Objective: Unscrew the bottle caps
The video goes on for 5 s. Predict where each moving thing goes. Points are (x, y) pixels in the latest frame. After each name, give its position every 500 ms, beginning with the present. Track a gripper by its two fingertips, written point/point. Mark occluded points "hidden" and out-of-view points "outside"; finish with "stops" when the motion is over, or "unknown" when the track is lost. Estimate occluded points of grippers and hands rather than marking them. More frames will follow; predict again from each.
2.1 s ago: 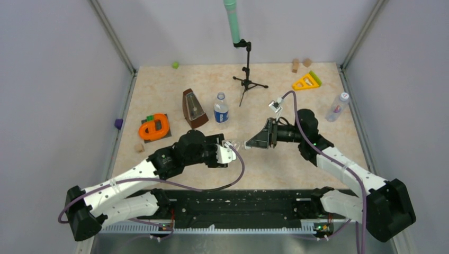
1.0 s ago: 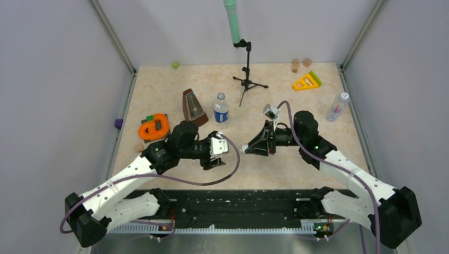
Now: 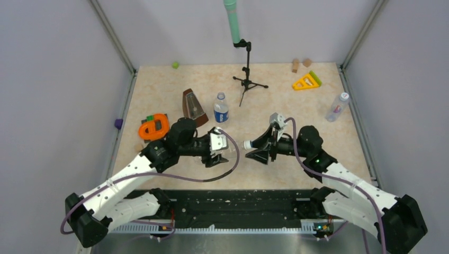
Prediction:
clear unlabelled plastic bottle: (222, 149) (224, 142) (221, 136) (219, 132) (218, 131) (219, 133) (220, 136) (220, 137) (220, 138) (219, 140) (221, 144)
white and blue bottle cap: (248, 145) (243, 139) (238, 130) (234, 126) (232, 124) (235, 127) (238, 131) (238, 133) (238, 134) (237, 136) (241, 139)
robot's left gripper: (226, 144)/(228, 160) (222, 139)/(226, 155) (217, 132)/(223, 147) (213, 129)/(221, 143) (211, 127)/(219, 141) (212, 129)/(220, 143) (214, 130)/(220, 144) (215, 132)/(220, 146) (214, 132)/(220, 146) (216, 137)/(222, 151) (220, 141)/(225, 156)
robot's right gripper: (245, 154)/(247, 145) (246, 150)/(253, 136) (248, 125)/(262, 124) (250, 127)/(264, 132) (249, 127)/(264, 134) (245, 128)/(251, 133) (242, 129)/(246, 134) (240, 130)/(242, 133) (239, 133)/(240, 134) (239, 137)/(241, 136) (241, 140)/(242, 138)

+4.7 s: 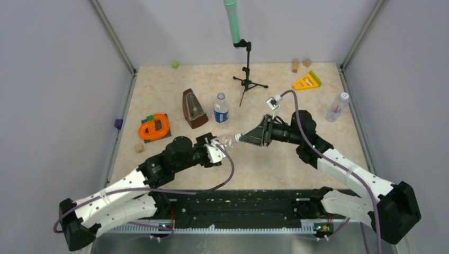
robot's right gripper: (240, 138)/(241, 137) (240, 143)/(244, 139) (242, 136)/(246, 135) (241, 134)/(243, 134) (241, 138)/(243, 137) (242, 136)/(249, 135) (238, 133)/(242, 134) (237, 133)/(241, 135) (238, 133)/(240, 133) (242, 143)/(243, 140) (247, 137)/(252, 131)

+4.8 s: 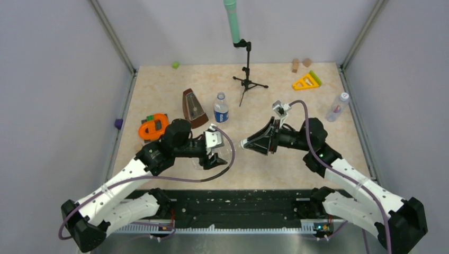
clear unlabelled plastic bottle: (218, 152) (220, 146) (222, 139) (222, 138) (220, 143) (220, 149) (222, 144) (223, 139) (223, 138) (222, 140) (222, 144)
white and blue bottle cap: (244, 144) (243, 139) (242, 133) (241, 133) (241, 138) (242, 144) (243, 138) (243, 134) (243, 133) (242, 136) (244, 140)
robot's left gripper: (225, 146)/(227, 162) (221, 136)/(225, 152) (218, 132)/(223, 148) (218, 132)/(223, 148) (220, 140)/(224, 156) (224, 149)/(226, 166) (220, 137)/(224, 152) (220, 135)/(225, 150) (219, 133)/(224, 149) (219, 134)/(224, 150) (222, 138)/(227, 154)
robot's right gripper: (244, 144)/(246, 140) (248, 131)/(253, 127) (242, 132)/(245, 132) (242, 132)/(243, 131) (242, 139)/(243, 137) (245, 148)/(245, 144) (246, 145)/(250, 137) (247, 133)/(252, 130) (243, 131)/(246, 131) (242, 134)/(244, 134) (244, 137)/(245, 135)

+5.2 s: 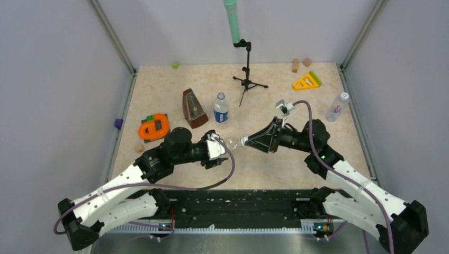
clear unlabelled plastic bottle: (222, 145) (224, 152) (224, 140) (226, 135) (224, 138) (222, 139) (222, 144) (222, 149) (225, 152) (226, 142) (224, 139)
white and blue bottle cap: (245, 141) (248, 147) (245, 131) (243, 128) (243, 133) (243, 134) (244, 138) (246, 143) (249, 145) (246, 135) (243, 133)
robot's left gripper: (224, 142)/(228, 158) (227, 147)/(229, 164) (223, 133)/(228, 150) (220, 131)/(226, 146) (221, 133)/(226, 149) (220, 134)/(225, 149) (220, 134)/(225, 150) (224, 143)/(229, 160) (229, 146)/(231, 163) (225, 137)/(229, 153) (220, 134)/(225, 150)
robot's right gripper: (245, 141)/(246, 139) (248, 150)/(249, 142) (248, 149)/(251, 138) (250, 134)/(257, 129) (246, 130)/(250, 129) (243, 130)/(245, 130) (243, 131)/(244, 131) (244, 140)/(245, 137) (247, 151)/(247, 140) (248, 148)/(250, 137) (245, 136)/(249, 132)

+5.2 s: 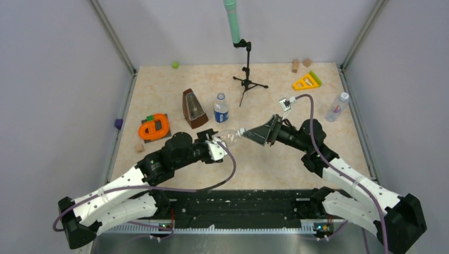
clear unlabelled plastic bottle: (222, 138) (221, 140) (221, 142) (220, 144) (220, 148) (224, 139) (223, 137) (222, 136) (221, 137) (222, 140) (222, 148)
white and blue bottle cap: (242, 132) (241, 134) (241, 136) (240, 138) (243, 139) (242, 132) (240, 131) (240, 131) (240, 131) (242, 135) (246, 142)
robot's left gripper: (218, 133)/(224, 148) (216, 132)/(222, 147) (216, 132)/(221, 148) (220, 141)/(225, 156) (225, 148)/(227, 164) (221, 134)/(226, 149) (217, 132)/(223, 147) (218, 130)/(223, 145) (218, 131)/(223, 146) (221, 137)/(226, 152) (227, 145)/(229, 161)
robot's right gripper: (243, 133)/(247, 131) (239, 130)/(241, 130) (239, 130)/(240, 130) (241, 138)/(242, 136) (244, 146)/(245, 142) (244, 146)/(247, 137) (245, 131)/(250, 129) (241, 129)/(244, 129) (241, 129)/(242, 129) (243, 135)/(244, 134) (248, 143)/(248, 139)

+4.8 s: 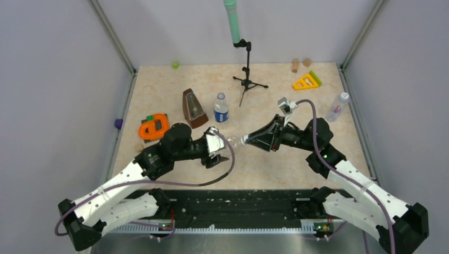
clear unlabelled plastic bottle: (222, 145) (221, 154) (223, 141) (219, 135) (217, 134) (216, 135) (213, 136) (213, 136) (213, 136) (201, 132) (191, 128)
white and blue bottle cap: (245, 140) (247, 146) (246, 135) hidden hidden hidden hidden hidden hidden (210, 148) (210, 148)
robot's left gripper: (224, 141)/(228, 157) (227, 148)/(229, 164) (221, 135)/(226, 151) (213, 130)/(220, 146) (212, 131)/(219, 146) (211, 132)/(218, 146) (208, 132)/(216, 147) (208, 132)/(216, 147) (208, 132)/(216, 147) (200, 125)/(210, 138) (189, 121)/(202, 133)
robot's right gripper: (246, 140)/(247, 137) (248, 146)/(249, 142) (244, 141)/(248, 133) (246, 132)/(250, 127) (256, 124)/(266, 125) (278, 118)/(290, 122) (281, 123)/(292, 126) (281, 126)/(289, 127) (278, 126)/(280, 126) (243, 144)/(245, 143) (225, 148)/(230, 146)

